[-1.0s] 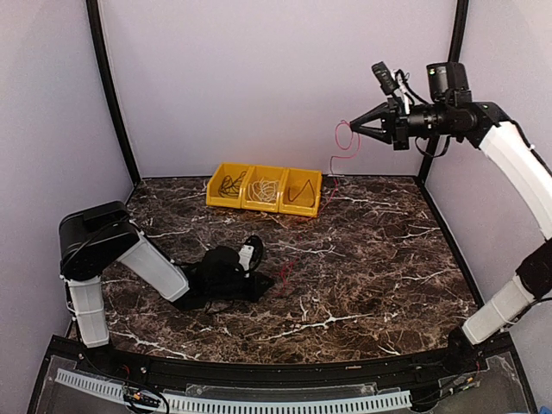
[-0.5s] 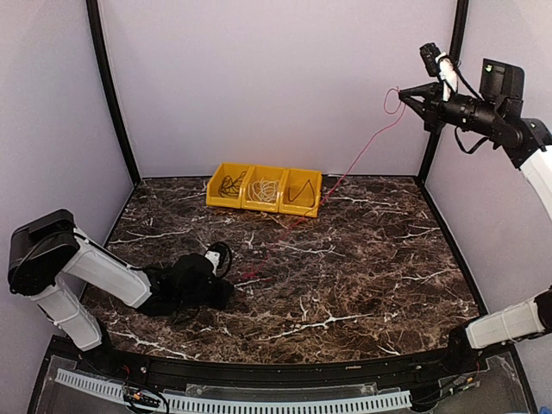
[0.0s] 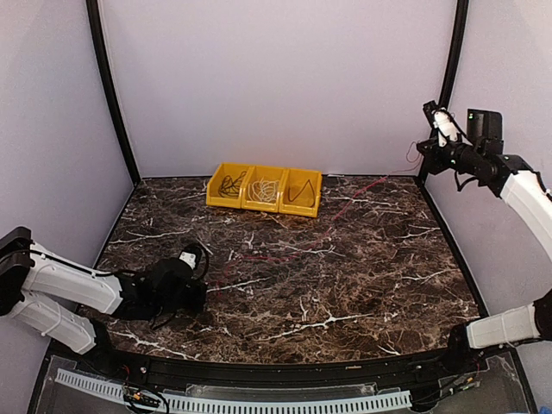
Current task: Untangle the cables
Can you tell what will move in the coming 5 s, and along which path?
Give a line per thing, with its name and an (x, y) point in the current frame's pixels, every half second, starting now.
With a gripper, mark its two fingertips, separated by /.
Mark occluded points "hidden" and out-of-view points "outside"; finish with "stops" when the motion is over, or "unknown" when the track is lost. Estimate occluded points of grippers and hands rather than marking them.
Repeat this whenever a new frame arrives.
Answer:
red cable: (322, 236) (300, 245) (283, 226) (289, 220) (286, 190) (296, 175) (302, 174) (303, 179) (303, 183) (303, 186) (303, 189)
robot's left gripper: (205, 287)/(206, 287) (181, 245)/(182, 245) (155, 216)/(155, 216) (221, 191)/(221, 191) (249, 163)/(249, 163) (266, 137)/(266, 137) (281, 140)/(282, 140) (290, 130)/(290, 130) (292, 170)/(292, 169) (289, 176)/(289, 176) (290, 184)/(295, 182)
robot's right gripper: (417, 146)/(418, 146) (427, 209)/(427, 209) (412, 219)/(413, 219) (367, 184)/(367, 184) (323, 162)/(323, 162) (311, 161)/(314, 160) (333, 172)/(341, 171) (379, 220)/(385, 210) (383, 235)/(389, 224) stops

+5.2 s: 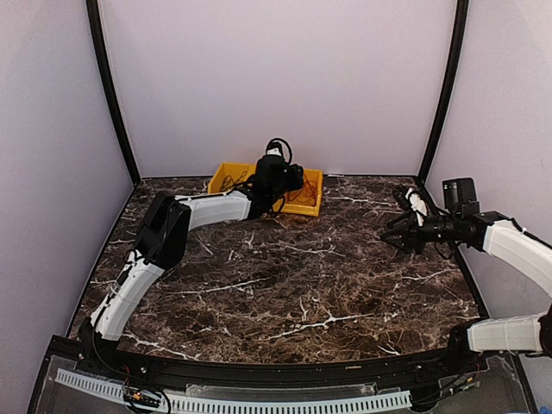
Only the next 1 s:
robot's left gripper: (290, 173)/(301, 170) (263, 181)/(278, 179) (225, 181)/(242, 184)
robot's right gripper: (382, 237)/(388, 226) (383, 235)/(391, 223) (387, 184)/(412, 174)

